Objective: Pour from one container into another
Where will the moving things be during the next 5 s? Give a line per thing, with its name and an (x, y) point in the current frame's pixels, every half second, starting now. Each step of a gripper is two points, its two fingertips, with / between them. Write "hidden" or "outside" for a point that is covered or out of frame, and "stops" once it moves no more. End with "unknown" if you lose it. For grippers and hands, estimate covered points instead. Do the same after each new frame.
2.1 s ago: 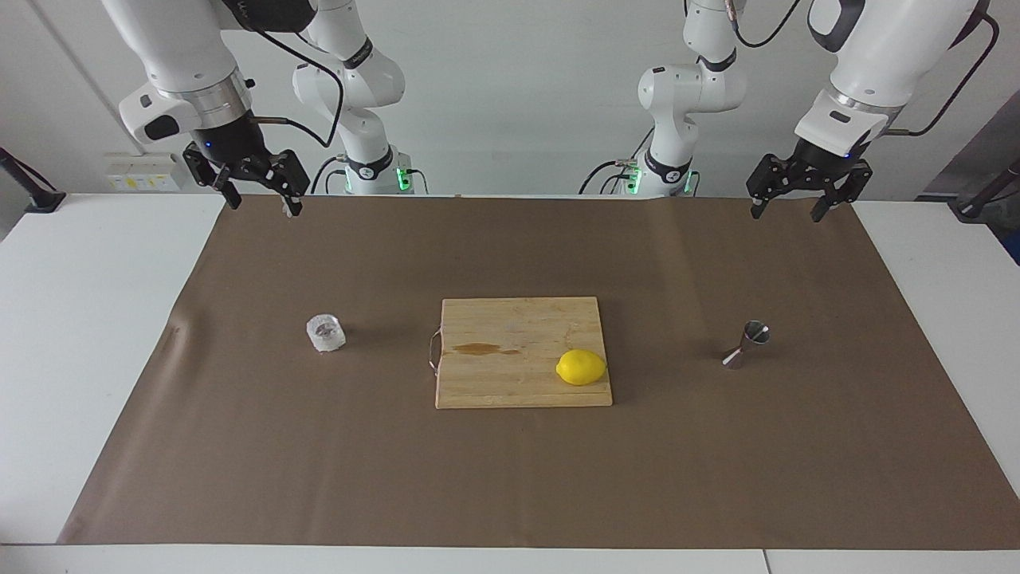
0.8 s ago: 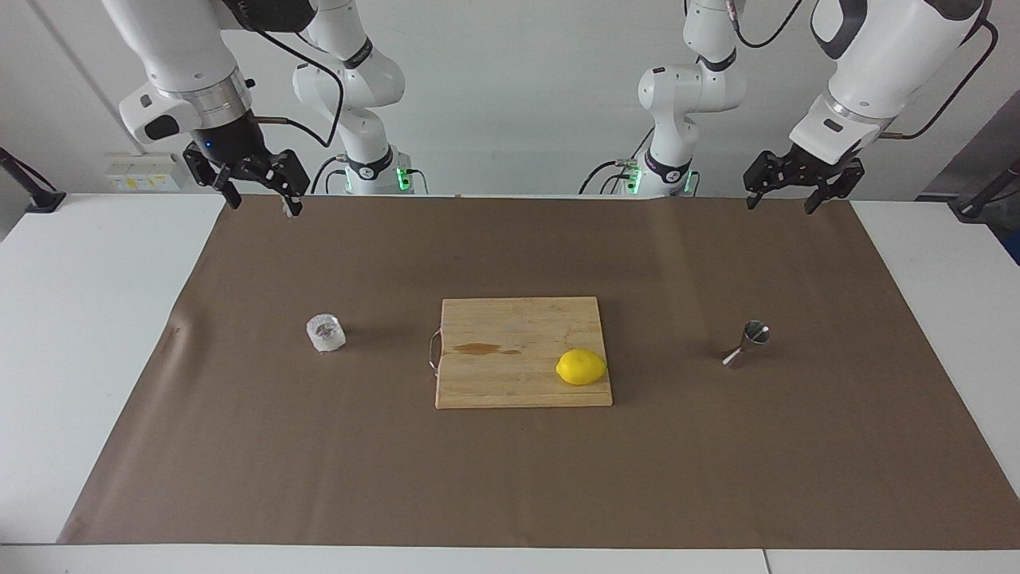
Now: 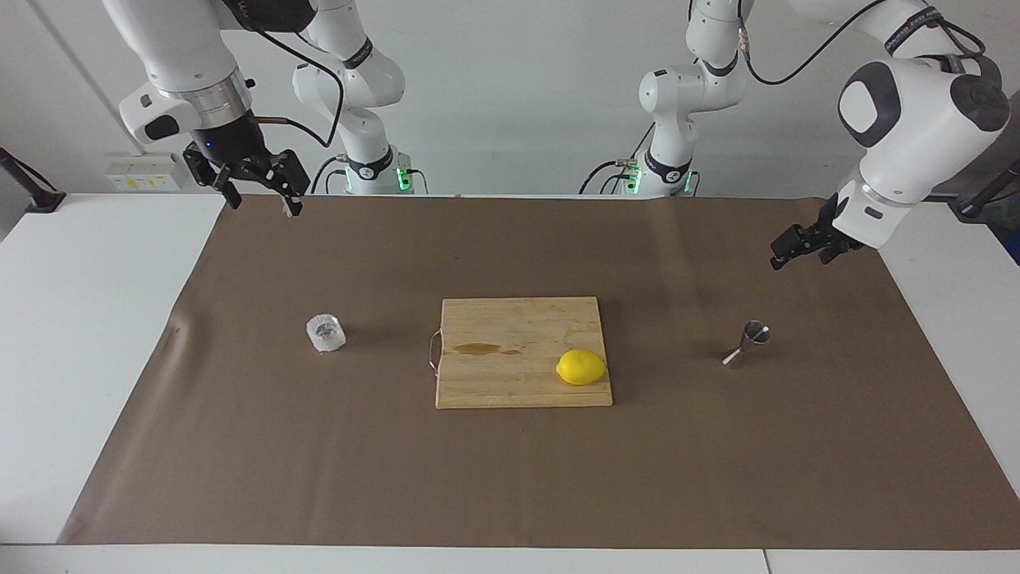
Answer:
robot's left gripper: (780, 270)/(824, 263) (775, 304)/(791, 280) (782, 333)/(763, 298) (778, 342)/(747, 308) (782, 345)/(748, 310) (784, 348)/(748, 314) (776, 353)/(740, 318) (779, 353)/(742, 319) (778, 353)/(743, 320) (767, 349)/(746, 329) (770, 350)/(749, 331)

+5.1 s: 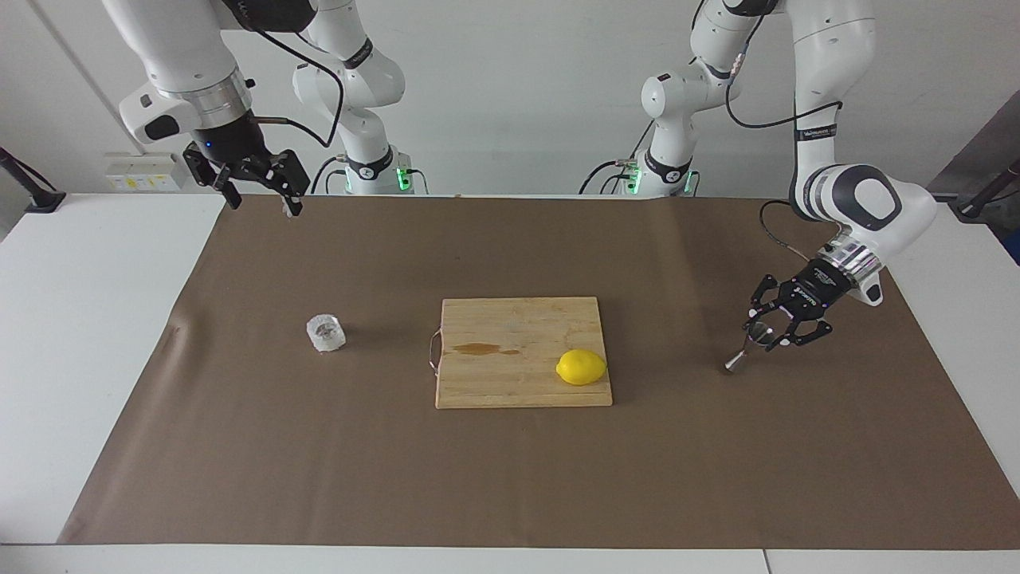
metal jigger: (747, 348) (720, 341) (644, 325) (559, 328) (507, 322) (497, 325) (488, 329) stops
robot's left gripper: (770, 351)/(749, 332) (741, 347)/(719, 325) (653, 334)/(634, 311) (573, 334)/(552, 314) (513, 329)/(493, 312) (498, 337)/(478, 321) (494, 337)/(475, 321) (504, 339)/(473, 314) (514, 329)/(476, 300) (531, 337)/(499, 302) (527, 330)/(506, 293)
robot's right gripper: (239, 205)/(296, 211) (239, 205)/(296, 211) (239, 205)/(296, 211) (239, 205)/(296, 211) (239, 205)/(296, 211) (239, 205)/(296, 211) (239, 205)/(296, 211) (239, 205)/(296, 211) (239, 205)/(296, 211) (240, 203)/(299, 204) (240, 233)/(298, 216)

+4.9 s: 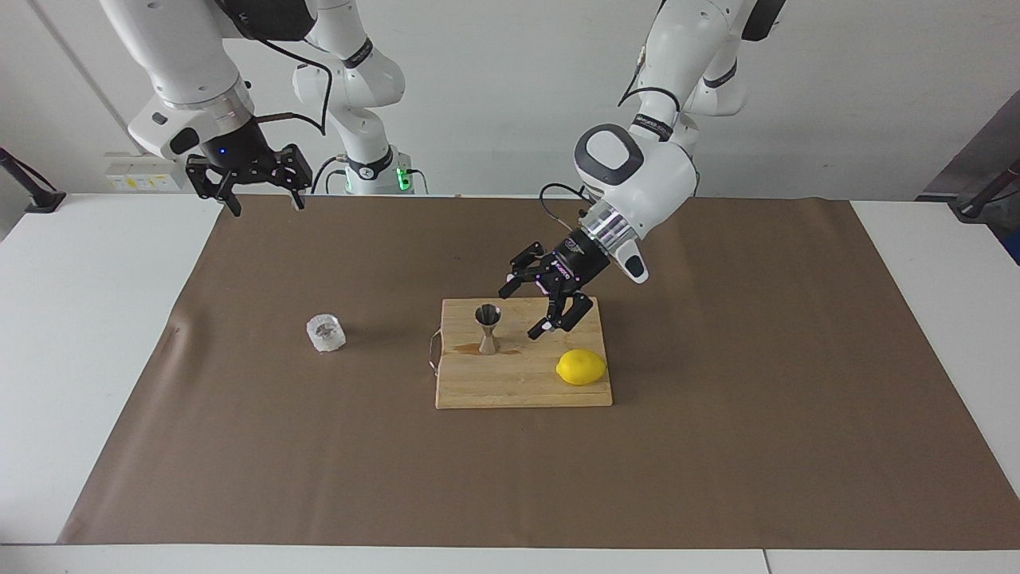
robot's left gripper: (530, 333)/(505, 296) (531, 326)/(517, 288) (531, 324)/(518, 287) (532, 324)/(518, 287) (532, 324)/(518, 287) (532, 324)/(518, 287) (527, 318)/(524, 285) (568, 313)/(585, 284) (613, 314)/(648, 294) (677, 308)/(723, 300) (747, 295)/(799, 293)
robot's right gripper: (240, 221)/(299, 209) (250, 263)/(299, 236) (273, 316)/(304, 278) (287, 341)/(307, 301) (291, 343)/(310, 304) (292, 343)/(311, 304) (292, 343)/(311, 304) (296, 346)/(312, 307) (309, 352)/(322, 314) (317, 354)/(327, 316) (321, 360)/(331, 322)

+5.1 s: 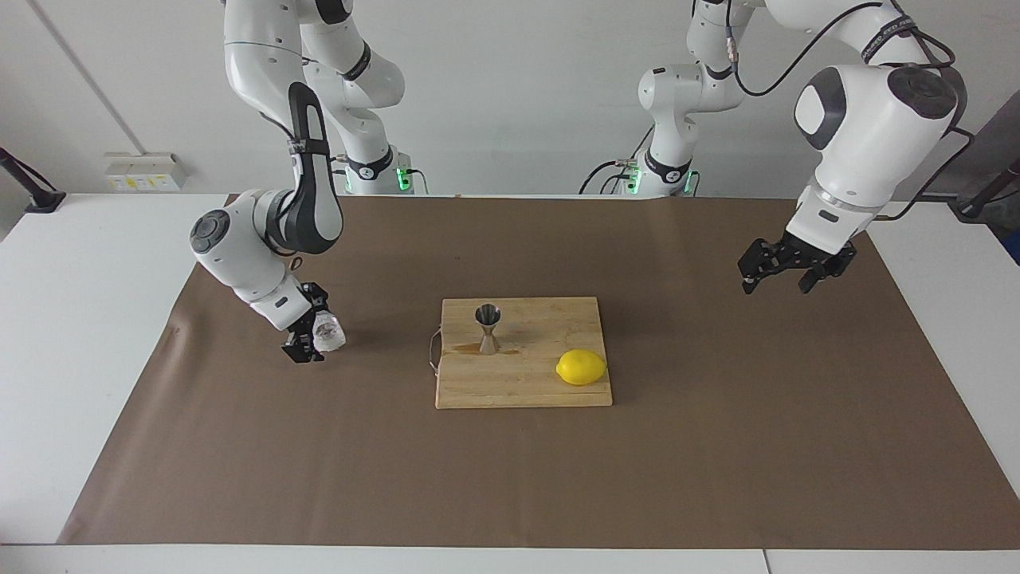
small clear glass: (325, 332) (325, 332) (327, 332) (327, 332) (328, 332) (329, 331) (339, 323) (369, 315) (411, 308) (446, 303) (458, 311)
robot's left gripper: (751, 290)/(803, 288) (765, 238)/(822, 242) (772, 216)/(829, 219) stops
robot's right gripper: (321, 360)/(331, 322) (325, 359)/(334, 322) (328, 356)/(334, 328) (324, 355)/(331, 327) (328, 353)/(334, 331) (329, 350)/(334, 330) (341, 342)/(347, 321) (368, 337)/(375, 315) (409, 329)/(415, 308) (439, 324)/(444, 303) (450, 335)/(454, 314)

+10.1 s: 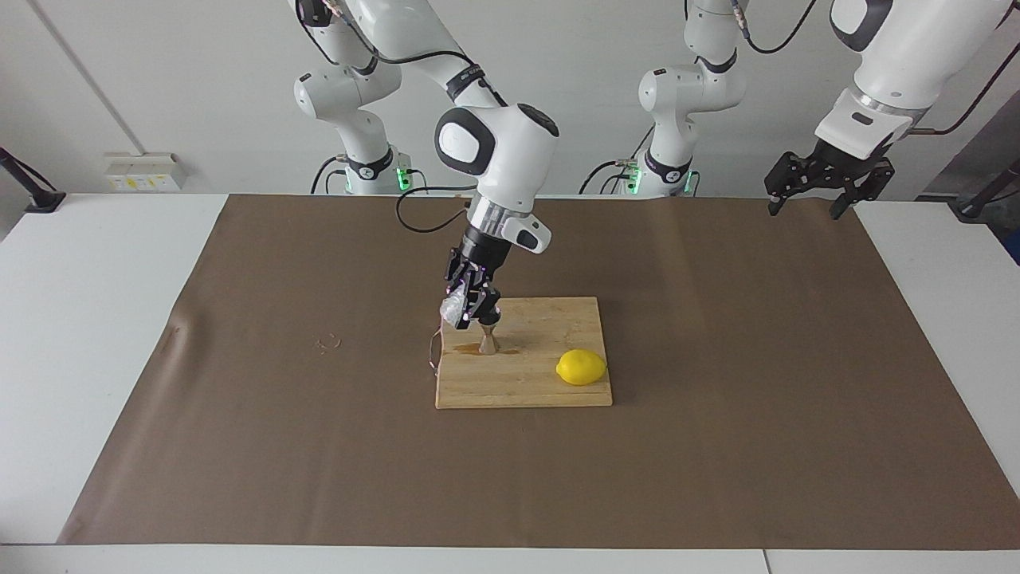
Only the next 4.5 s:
small clear glass: (457, 309) (462, 308) (462, 309) (452, 313) (437, 317) (396, 326) (353, 331) (344, 328) (334, 330) (323, 333)
robot's right gripper: (462, 328)/(451, 312) (464, 327)/(456, 310) (464, 328)/(458, 310) (453, 332)/(451, 313) (421, 343)/(422, 321) (372, 358)/(376, 336) (355, 349)/(360, 328) (344, 346)/(349, 326) (334, 348)/(339, 328) (322, 353)/(327, 333)

